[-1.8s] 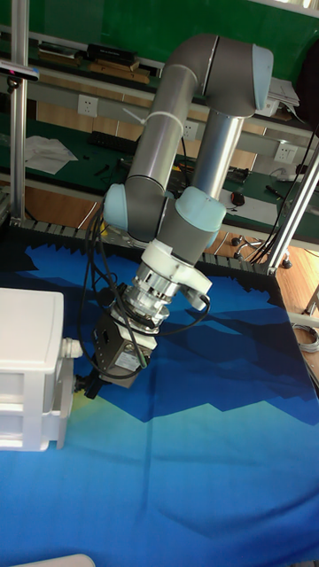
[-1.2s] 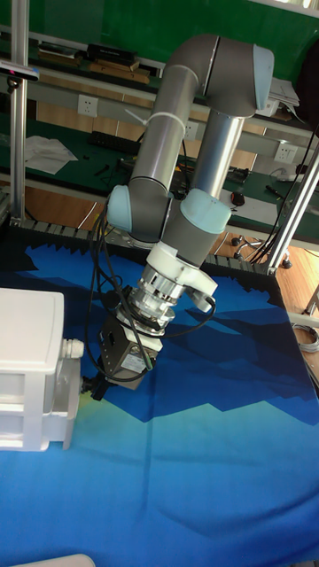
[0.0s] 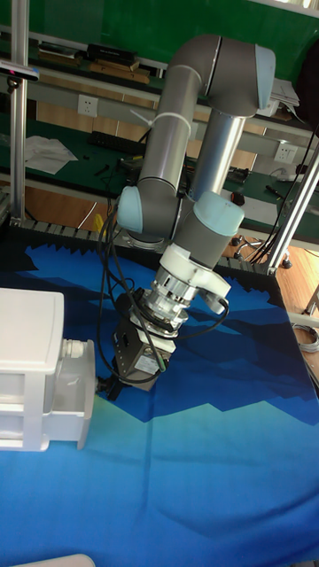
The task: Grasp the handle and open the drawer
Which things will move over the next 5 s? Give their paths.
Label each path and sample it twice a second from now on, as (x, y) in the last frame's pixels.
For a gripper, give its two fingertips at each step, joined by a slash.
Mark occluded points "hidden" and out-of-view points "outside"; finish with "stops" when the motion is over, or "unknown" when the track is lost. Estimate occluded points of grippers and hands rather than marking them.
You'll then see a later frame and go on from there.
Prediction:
white plastic drawer with black knob: (45, 397) (48, 396) (51, 396) (54, 395) (53, 395) (53, 395) (53, 395) (55, 395) (57, 395) stops
black two-finger gripper: (112, 398)/(108, 384) (116, 397)/(113, 383) (121, 397)/(117, 383) (126, 397)/(122, 382) (125, 397)/(121, 383) (124, 397)/(121, 382) (124, 396)/(121, 382) (127, 396)/(124, 382) (130, 397)/(127, 383) (131, 397)/(128, 383) (132, 397)/(129, 383)

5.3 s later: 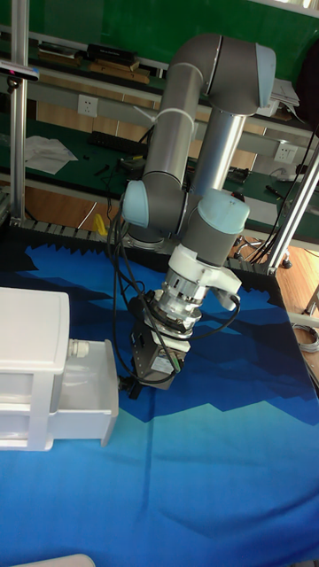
black two-finger gripper: (133, 397)/(130, 383) (136, 396)/(134, 384) (140, 395)/(138, 385) (143, 397)/(140, 382) (146, 401)/(140, 377) (148, 405)/(140, 371) (139, 399)/(133, 367) (133, 395)/(129, 370) (129, 392)/(126, 374) (125, 390)/(123, 377) (130, 390)/(128, 377)

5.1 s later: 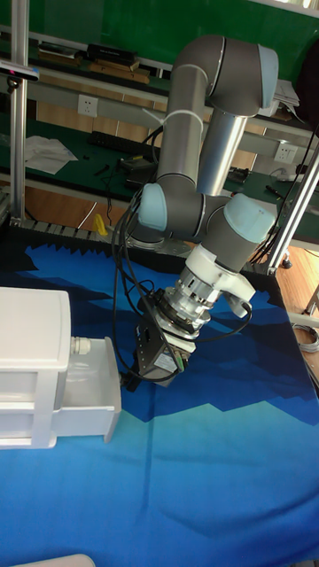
white plastic drawer with black knob: (62, 391) (66, 391) (70, 390) (74, 390) (77, 390) (81, 390) (84, 390) (88, 390) (92, 391) (95, 390) (98, 390)
black two-finger gripper: (131, 390)/(129, 377) (136, 390)/(134, 377) (144, 390)/(141, 377) (150, 391)/(147, 378) (154, 390)/(151, 377) (158, 389)/(155, 377) (161, 389)/(158, 377) (165, 390)/(162, 377) (168, 391)/(165, 378) (171, 391)/(168, 378) (174, 391)/(171, 378)

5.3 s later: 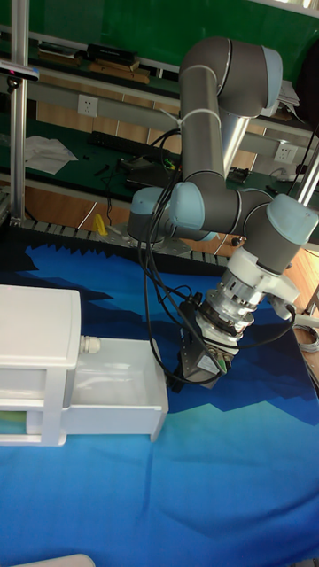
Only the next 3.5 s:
white plastic drawer with black knob: (100, 390) (102, 390) (104, 389) (105, 389) stops
black two-finger gripper: (175, 391)/(173, 378) (177, 390)/(174, 377) (178, 390)/(176, 377) (180, 389)/(177, 377) (180, 390)/(177, 377) (190, 395)/(184, 375) (199, 400)/(191, 373) (207, 405)/(196, 371)

